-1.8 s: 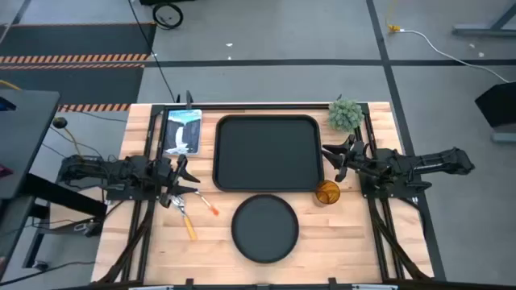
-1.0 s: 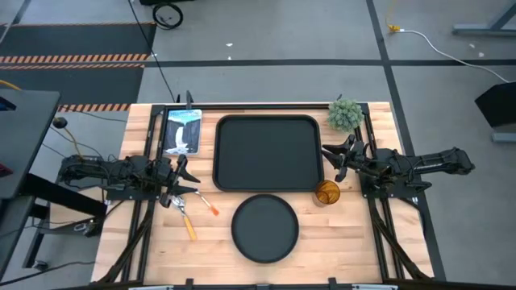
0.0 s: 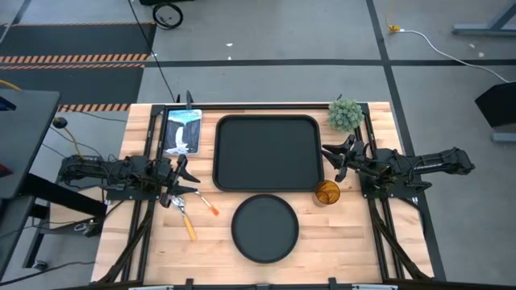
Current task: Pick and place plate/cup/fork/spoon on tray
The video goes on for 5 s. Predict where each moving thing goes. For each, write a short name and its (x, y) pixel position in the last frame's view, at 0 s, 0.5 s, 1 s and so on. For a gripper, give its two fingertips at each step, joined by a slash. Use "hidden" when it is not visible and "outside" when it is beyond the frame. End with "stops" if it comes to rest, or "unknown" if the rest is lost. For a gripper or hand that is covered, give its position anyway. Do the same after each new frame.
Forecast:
amber plastic cup: (327, 193) (327, 193) (327, 193) (327, 193) (327, 193) (327, 193) (327, 193) (323, 194) (317, 195) (311, 196) (299, 197)
robot's left gripper: (200, 182)/(197, 190) (200, 178)/(198, 185) (198, 154)/(199, 162) (202, 144)/(204, 152) (224, 138)/(227, 145) (251, 144)/(253, 151) (264, 155)/(265, 162) (257, 169)/(257, 176) (253, 167)/(254, 174) (254, 165)/(255, 172) (263, 170)/(264, 177)
robot's right gripper: (321, 151)/(323, 147) (321, 151)/(323, 147) (321, 151)/(323, 147) (323, 152)/(323, 148) (318, 170)/(316, 166) (322, 145)/(324, 140) (337, 163)/(341, 160) (346, 181)/(350, 178) (341, 192)/(343, 187) (324, 200)/(325, 194) (309, 202)/(310, 197)

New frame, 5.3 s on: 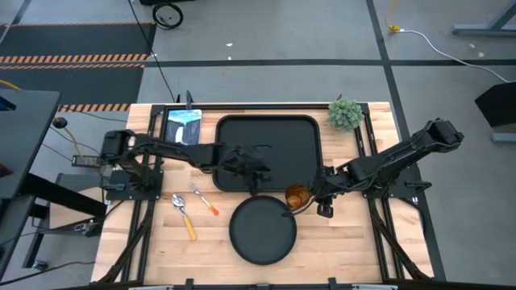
amber plastic cup: (298, 197) (298, 197) (296, 197) (294, 197) (292, 197) (290, 196) (290, 194) (282, 180) (267, 158) (253, 136) (259, 130)
robot's left gripper: (270, 171)/(273, 180) (286, 177)/(290, 188) (287, 181)/(291, 191) (287, 184)/(289, 190) (288, 184)/(288, 186) (289, 184)/(289, 185) (290, 183)/(290, 183) (285, 161)/(285, 162) (252, 120)/(252, 120) (234, 119)/(235, 119) (263, 123)/(263, 124)
robot's right gripper: (315, 200)/(316, 195) (326, 203)/(327, 197) (328, 202)/(328, 196) (327, 201)/(328, 195) (325, 202)/(327, 196) (324, 202)/(325, 196) (324, 198)/(325, 193) (324, 196)/(325, 191) (322, 190)/(323, 184) (320, 181)/(322, 175) (319, 177)/(320, 171)

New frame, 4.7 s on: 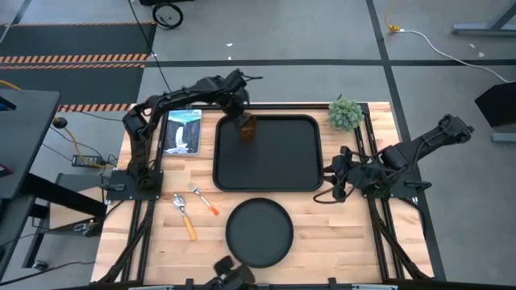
amber plastic cup: (247, 127) (267, 131) (272, 131) (272, 130) (278, 130) (284, 130) (290, 130) (292, 130) (295, 130) (301, 128) (304, 127)
robot's left gripper: (244, 117)/(245, 117) (266, 122)/(266, 123) (265, 113)/(268, 118) (253, 130)/(254, 135) (268, 131)/(270, 136) (270, 129)/(272, 132) (280, 127)/(280, 128) (281, 129)/(281, 130) (284, 127)/(284, 127) (291, 131)/(291, 132) (287, 135)/(287, 135)

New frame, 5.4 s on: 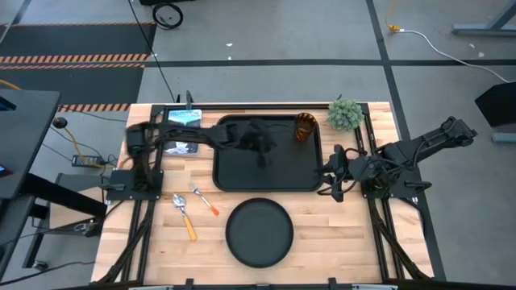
robot's left gripper: (276, 146)/(276, 146) (259, 152)/(259, 153) (256, 157)/(256, 158) (256, 160)/(256, 160) (255, 161)/(255, 162) (255, 161)/(255, 162) (255, 161)/(255, 162) (249, 167)/(249, 167) (254, 170)/(254, 171) (259, 174)/(259, 174) (244, 196)/(244, 196)
robot's right gripper: (314, 178)/(315, 172) (312, 162)/(314, 156) (311, 165)/(312, 159) stops

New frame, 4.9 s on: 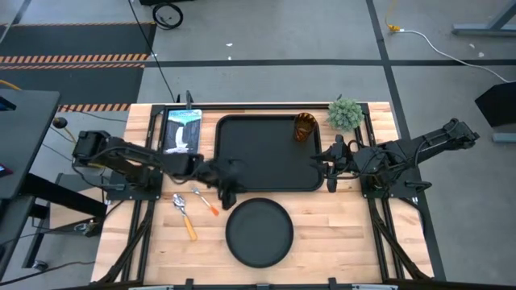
fork with orange handle: (204, 199) (204, 199) (204, 199) (205, 200) (206, 201) (206, 201) hidden hidden hidden (233, 155) (237, 159)
robot's left gripper: (246, 192)/(246, 192) (232, 196)/(232, 196) (209, 188)/(214, 190) (205, 199)/(211, 199) (200, 201)/(207, 200) (198, 201)/(206, 199) (202, 203)/(205, 203) (201, 205)/(202, 205) (207, 183)/(208, 183) (232, 154)/(233, 154) (238, 160)/(239, 160)
robot's right gripper: (308, 164)/(310, 158) (307, 162)/(309, 156) (306, 163)/(307, 157) (306, 175)/(307, 168) stops

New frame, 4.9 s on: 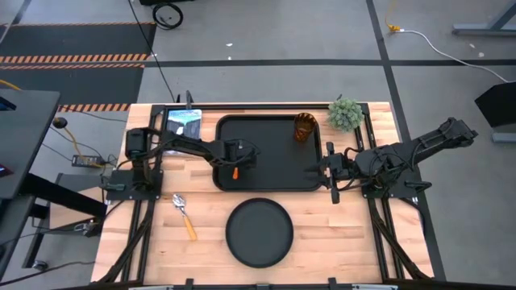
spoon with yellow handle: (185, 217) (185, 217) (185, 217) (185, 217) (185, 217) (185, 217) (186, 217) (195, 211) (212, 181) (225, 157) (230, 151)
robot's left gripper: (238, 160)/(239, 160) (237, 159)/(241, 160) (229, 168)/(236, 170) (198, 211)/(206, 211) (185, 220)/(193, 219) (181, 220)/(189, 220) (185, 223)/(190, 223) (193, 218)/(196, 218) (213, 186)/(216, 186) (226, 157)/(229, 157) (229, 157)/(233, 158)

